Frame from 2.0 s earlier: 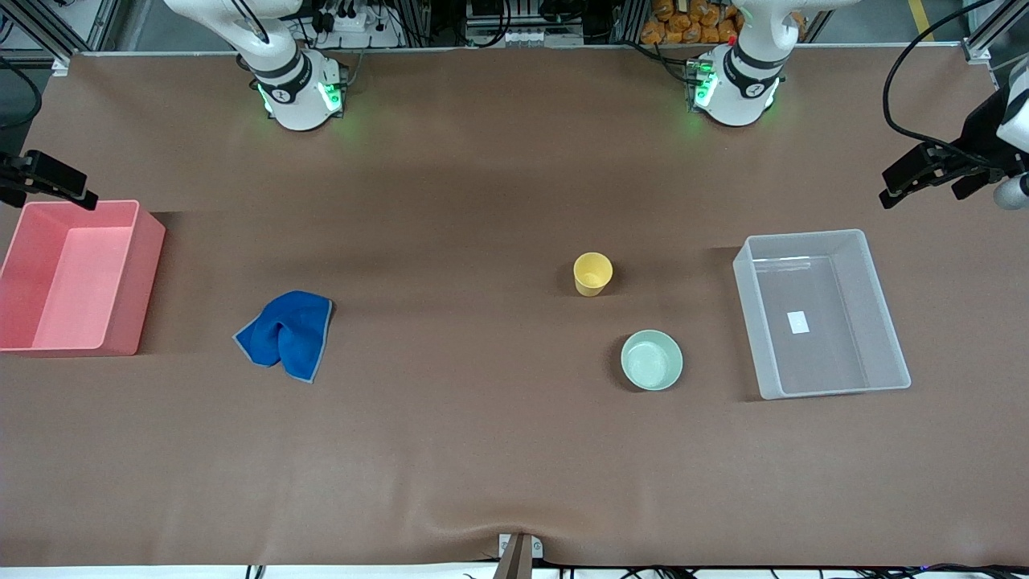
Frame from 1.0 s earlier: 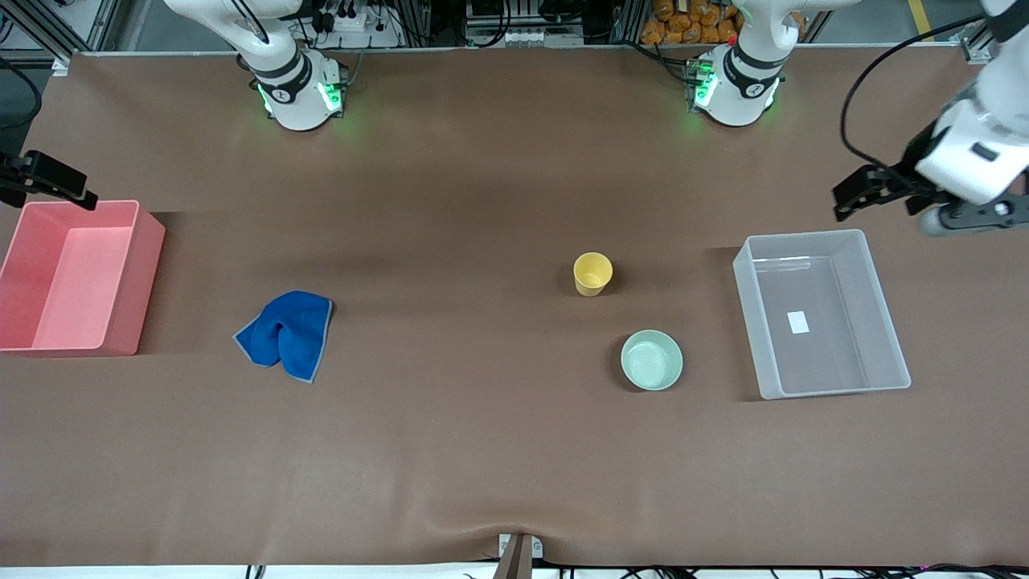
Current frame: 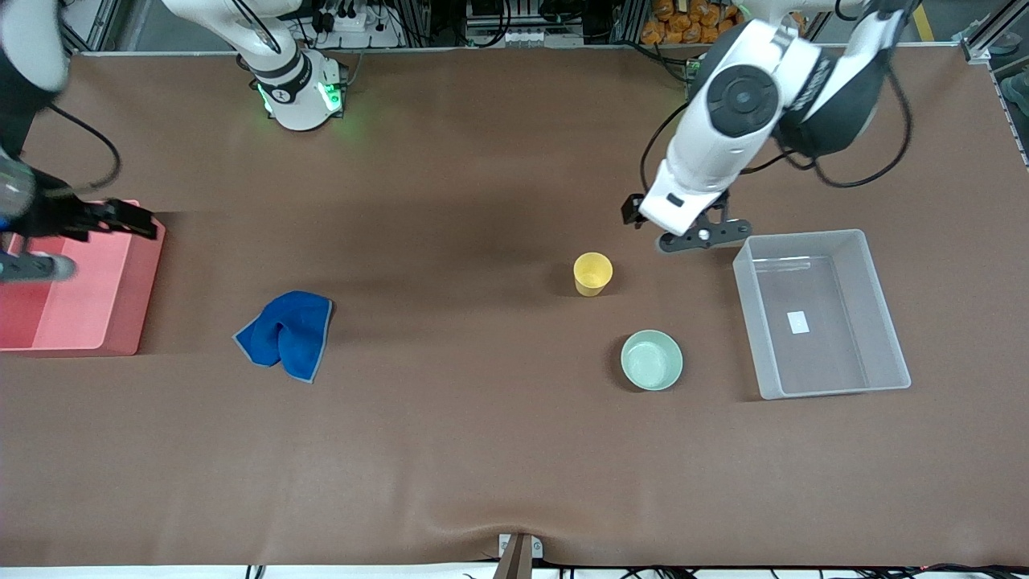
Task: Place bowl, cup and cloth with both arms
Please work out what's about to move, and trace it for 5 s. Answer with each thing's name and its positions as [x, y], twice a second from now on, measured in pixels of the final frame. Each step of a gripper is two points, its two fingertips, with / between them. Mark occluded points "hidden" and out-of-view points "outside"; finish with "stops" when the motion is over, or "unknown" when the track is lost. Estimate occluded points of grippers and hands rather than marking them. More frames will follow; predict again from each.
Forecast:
yellow cup: [592, 273] [592, 273] [592, 273] [597, 276] [606, 280] [694, 289] [811, 289] [815, 289] [799, 285] [788, 279] [780, 275]
blue cloth: [288, 333] [288, 333] [288, 333] [288, 333] [288, 333] [290, 334] [289, 336] [273, 340] [218, 320] [156, 293] [90, 272]
robot's left gripper: [639, 223]/[690, 214] [597, 244]/[641, 230] [590, 263]/[627, 249] [598, 265]/[615, 258] [614, 269]/[615, 269] [711, 276]/[712, 276] [852, 281]/[853, 281] [841, 284]/[842, 283] [801, 276]/[802, 276] [793, 275]/[804, 273] [821, 287]/[867, 280]
robot's right gripper: [90, 235]/[152, 232] [156, 304]/[210, 301] [188, 326]/[238, 322] [245, 324]/[291, 317] [254, 331]/[298, 324] [257, 329]/[299, 323] [275, 328]/[284, 327] [258, 333]/[261, 333] [188, 293]/[192, 293] [128, 261]/[132, 261] [70, 257]/[74, 256]

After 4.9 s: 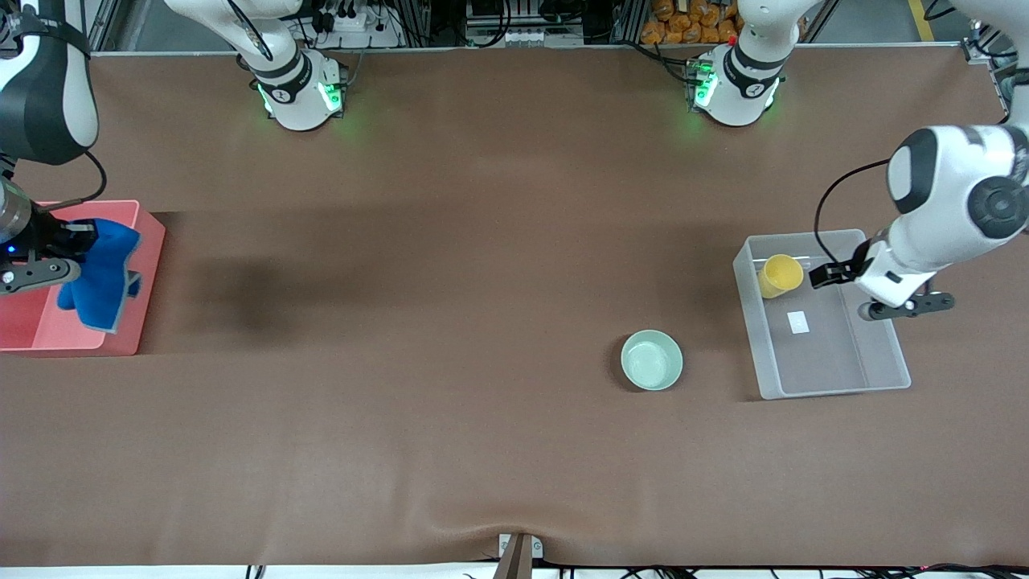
pale green bowl: [651, 360] [651, 360] [651, 360] [651, 360] [657, 363] [720, 367] [804, 348] [817, 334] stops
blue cloth: [100, 273] [34, 261] [8, 239] [13, 261] [35, 276] [57, 282] [72, 284] [85, 289] stops
robot's left gripper: [815, 284]/[856, 278] [777, 310]/[829, 304] [685, 344]/[730, 330] [661, 351]/[689, 339] [678, 351]/[680, 350] [738, 360]/[739, 360] [855, 344]/[856, 343] [839, 324]/[841, 323] [836, 330]/[838, 330] [836, 339]/[862, 333] [880, 324]/[936, 310]
robot's right gripper: [78, 258]/[82, 257] outside/[3, 244] outside outside [9, 266]/[12, 265] [35, 272]/[38, 271] [51, 275]/[54, 274] [67, 280]/[70, 279] [76, 287]/[85, 284] [51, 292]/[89, 280] [21, 285]/[65, 273]

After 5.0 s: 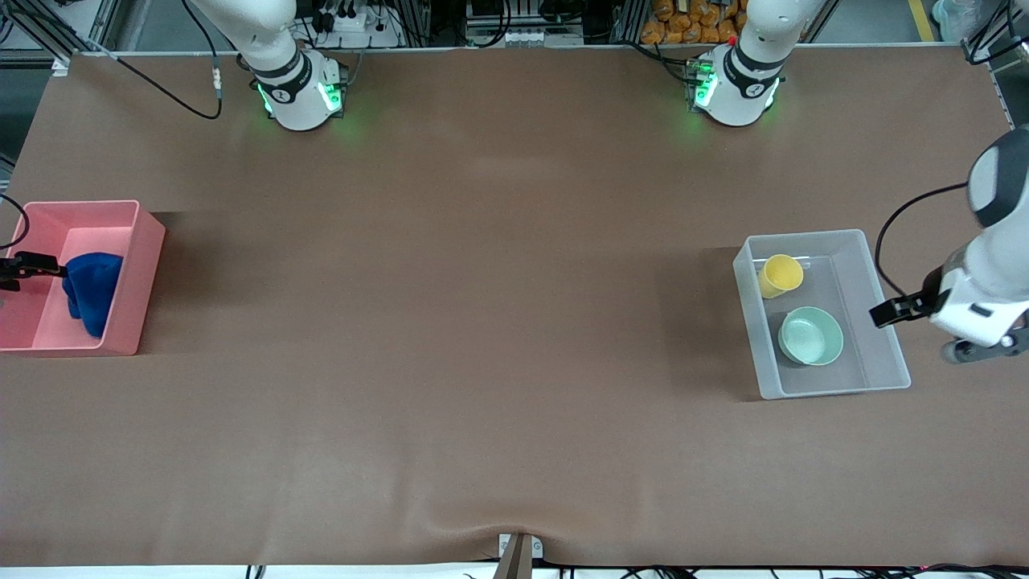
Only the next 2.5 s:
robot's left gripper: [880, 323]/[937, 310] [910, 306]/[972, 291] [907, 286]/[975, 271] [907, 262]/[972, 248] [907, 235]/[974, 223] [907, 220]/[974, 209]
robot's right gripper: [20, 285]/[65, 273] [28, 282]/[77, 271] [83, 275]/[135, 269] [111, 257]/[164, 257] [52, 207]/[115, 207] [18, 177]/[85, 175]

